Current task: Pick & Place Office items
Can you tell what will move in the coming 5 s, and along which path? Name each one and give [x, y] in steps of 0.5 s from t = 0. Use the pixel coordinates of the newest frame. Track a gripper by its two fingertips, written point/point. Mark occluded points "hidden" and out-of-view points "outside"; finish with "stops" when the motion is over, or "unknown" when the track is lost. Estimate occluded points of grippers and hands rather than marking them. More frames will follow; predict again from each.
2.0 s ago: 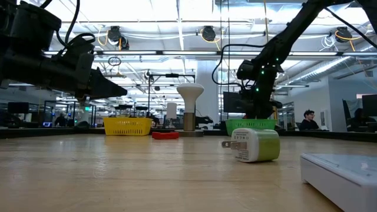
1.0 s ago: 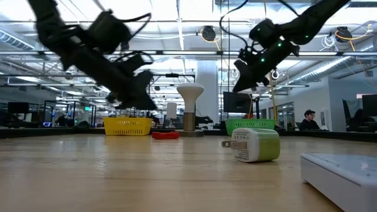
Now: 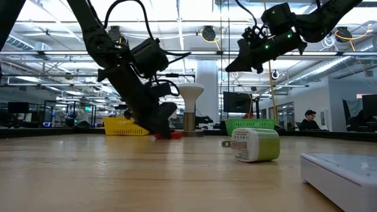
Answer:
red stapler: [168, 135] [176, 137] stops
flat white box: [345, 178] [345, 178] [345, 178] [345, 178] [345, 178] [345, 178] [345, 178] [353, 180] [343, 186] [353, 159] [356, 154]
robot's left gripper: [159, 140]/[168, 142] [167, 140]/[172, 142] [165, 141]/[172, 143] [161, 121]/[164, 122] [148, 96]/[148, 96] [145, 98]/[145, 98] [145, 100]/[144, 99] [144, 103]/[143, 103] stops
robot's right gripper: [225, 69]/[226, 69] [216, 74]/[216, 74] [214, 80]/[214, 80] [222, 80]/[222, 80] [253, 72]/[249, 74] outside/[283, 92] outside/[278, 72] outside/[312, 163] outside/[339, 184] outside/[372, 139] outside

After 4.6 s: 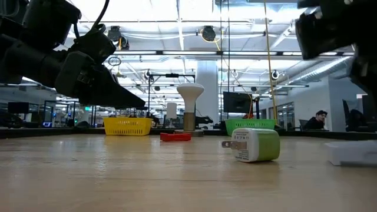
flat white box: [355, 153] [356, 154] [356, 154] [359, 153] [365, 153] hidden hidden hidden hidden hidden hidden
robot's right gripper: outside outside/[363, 126] outside/[363, 149] outside/[374, 155] outside outside outside outside outside outside outside

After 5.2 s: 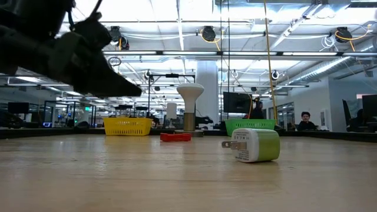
pink hourglass: hidden hidden hidden hidden hidden hidden hidden hidden [130, 89] [138, 105] [139, 112]
robot's left gripper: [142, 93]/[141, 92] [118, 87]/[116, 87] [73, 59]/[68, 57] outside outside outside outside [84, 39]/[83, 36] [131, 79]/[136, 79] [138, 95]/[145, 96] [140, 103]/[146, 104]
robot's right gripper: outside [271, 73]/[271, 74] [241, 77]/[240, 78] [219, 56]/[219, 57] [226, 69]/[226, 70] [226, 69]/[226, 69] [225, 66]/[225, 67] [223, 61]/[222, 61] stops

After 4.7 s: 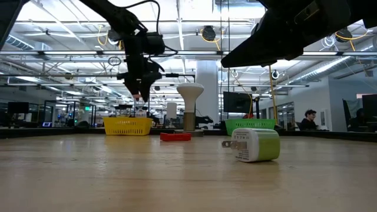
red stapler: [176, 137] [176, 137] [176, 137] [176, 137] [176, 137] [176, 137] [176, 137] [176, 137] [177, 137] [195, 127] [234, 136]
pink hourglass: [139, 110] [139, 112] [139, 114] [140, 118] [140, 119] [140, 119] [140, 119] hidden hidden hidden hidden
robot's left gripper: [139, 100]/[146, 101] [139, 103]/[146, 104] [139, 103]/[147, 104] [139, 102]/[148, 104] [149, 77]/[152, 77] [143, 80]/[143, 80] [146, 98]/[147, 97] [162, 117]/[168, 116] [169, 140]/[177, 142] [185, 129]/[188, 129] [252, 145]/[257, 147]
robot's right gripper: [223, 62]/[223, 63] [223, 62]/[223, 63] [224, 60]/[224, 61] [224, 60]/[224, 61] [225, 62]/[225, 62] [222, 57]/[221, 58] [220, 53]/[220, 54] [220, 54]/[219, 54] [226, 66]/[226, 66] [233, 62]/[233, 63] [261, 50]/[260, 51]

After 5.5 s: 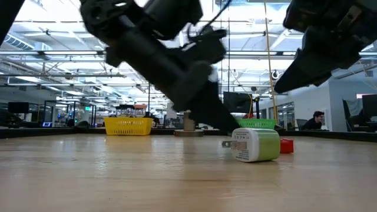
robot's left gripper: [234, 129]/[241, 133] [180, 92]/[177, 89] [163, 81]/[159, 77] [162, 82]/[158, 78] [162, 82]/[158, 78] [162, 82]/[158, 78] [162, 82]/[158, 78] [162, 82]/[158, 78] [162, 82]/[158, 78] [163, 82]/[159, 78] [165, 83]/[162, 77]
robot's right gripper: [279, 85]/[278, 88] [271, 110]/[270, 114] [267, 145]/[264, 142] [270, 153]/[267, 150] [338, 110]/[327, 114] outside outside outside outside [353, 73]/[345, 76] [278, 108]/[252, 113]

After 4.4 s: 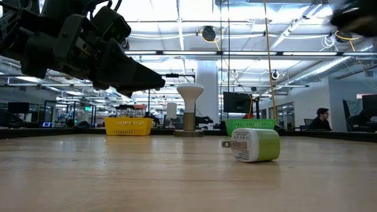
robot's left gripper: [162, 82]/[158, 78] [163, 83]/[160, 77] [165, 85]/[162, 79] [172, 78]/[169, 68] [155, 89]/[137, 83] outside outside outside outside outside outside
robot's right gripper: outside [275, 100]/[253, 105] [275, 157]/[254, 151] [225, 117]/[225, 118] [226, 112]/[226, 113] [226, 111]/[226, 112] [228, 109]/[227, 110] [226, 106]/[226, 107] stops

